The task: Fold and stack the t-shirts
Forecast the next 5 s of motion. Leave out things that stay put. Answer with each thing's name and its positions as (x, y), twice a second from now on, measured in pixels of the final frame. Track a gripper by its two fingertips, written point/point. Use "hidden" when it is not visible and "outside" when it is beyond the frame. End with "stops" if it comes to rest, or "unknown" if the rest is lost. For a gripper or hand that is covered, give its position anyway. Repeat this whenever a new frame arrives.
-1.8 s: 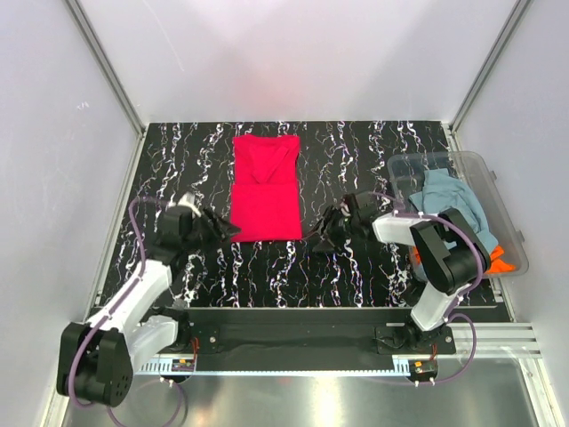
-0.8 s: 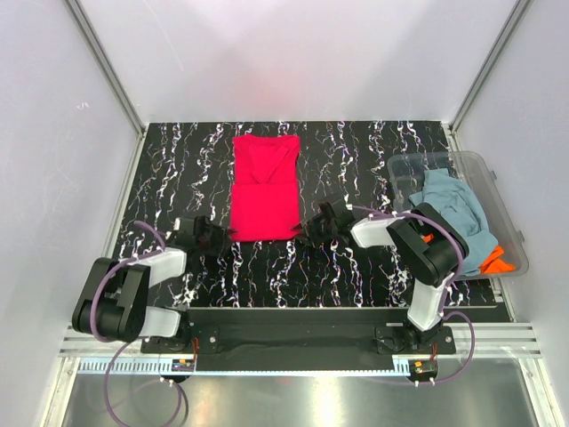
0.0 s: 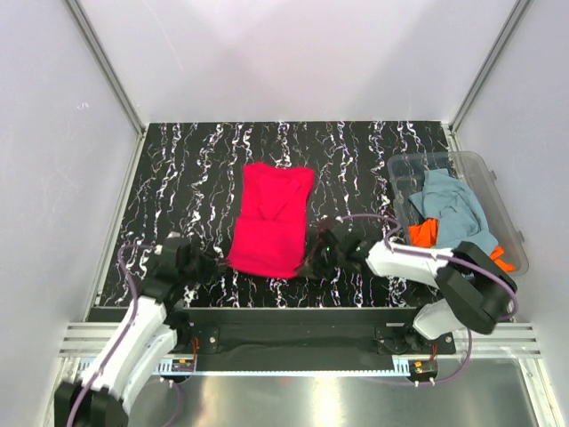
red t-shirt: (271, 222) (273, 219) (276, 216) (287, 205) (289, 205) (291, 208) stops
robot's left gripper: (228, 261)/(228, 261) (219, 278)/(219, 278) (239, 190)/(239, 190) (265, 158)/(268, 155) (247, 152)/(253, 148) (260, 209)/(267, 206) (255, 181)/(263, 179) (265, 184)/(273, 182) (268, 181)/(272, 180) (267, 177)/(267, 177) (255, 188)/(255, 188)
robot's right gripper: (297, 272)/(297, 272) (294, 295)/(294, 295) (305, 222)/(305, 222) (321, 188)/(327, 199) (334, 163)/(352, 177) (327, 209)/(347, 220) (324, 195)/(342, 204) (323, 191)/(333, 196) (325, 191)/(329, 193) (327, 187)/(327, 187) (322, 186)/(322, 186)

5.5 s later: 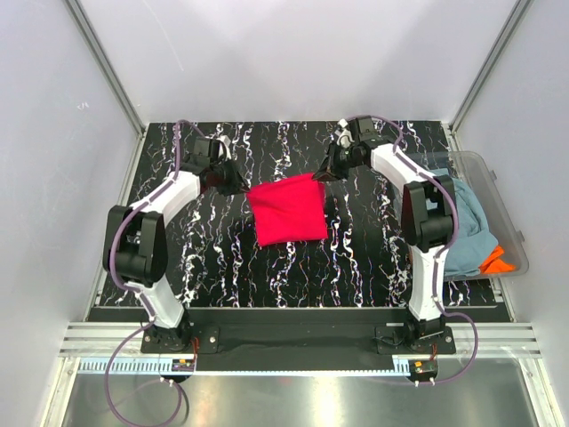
red t-shirt: (288, 210) (287, 206) (282, 204) (281, 204) (283, 197) (283, 197) (283, 197) (283, 197) (267, 190) (224, 174) (187, 159)
robot's left gripper: (248, 189)/(248, 189) (250, 181)/(250, 181) (232, 173)/(239, 171) (254, 184)/(255, 183) (252, 177)/(254, 175) (233, 169)/(244, 160) (237, 182)/(255, 176) (250, 179)/(261, 175) (246, 175)/(246, 175) (193, 145)/(193, 145) (162, 141)/(162, 141)
robot's right gripper: (314, 179)/(314, 179) (315, 176)/(315, 176) (319, 154)/(329, 159) (303, 174)/(304, 175) (307, 179)/(307, 180) (314, 154)/(322, 164) (335, 175)/(350, 183) (340, 191)/(353, 198) (333, 199)/(347, 206) (330, 202)/(343, 210) (325, 207)/(340, 215)

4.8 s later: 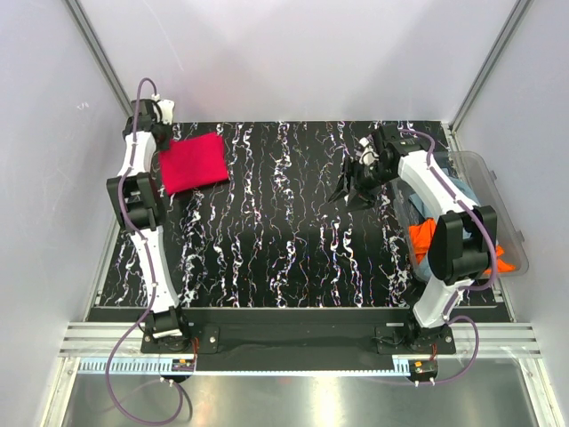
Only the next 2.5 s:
red t-shirt: (193, 163) (176, 151) (167, 143) stops
robot's left gripper: (165, 147)/(165, 147) (156, 130)/(156, 130) (140, 120)/(140, 120) (135, 118)/(160, 120) (243, 178)/(263, 182) (241, 244)/(242, 247)
robot's right gripper: (329, 203)/(343, 211) (321, 211)/(336, 218) (317, 212)/(332, 219) (316, 216)/(331, 223) (341, 224)/(357, 234) (352, 252)/(359, 268)

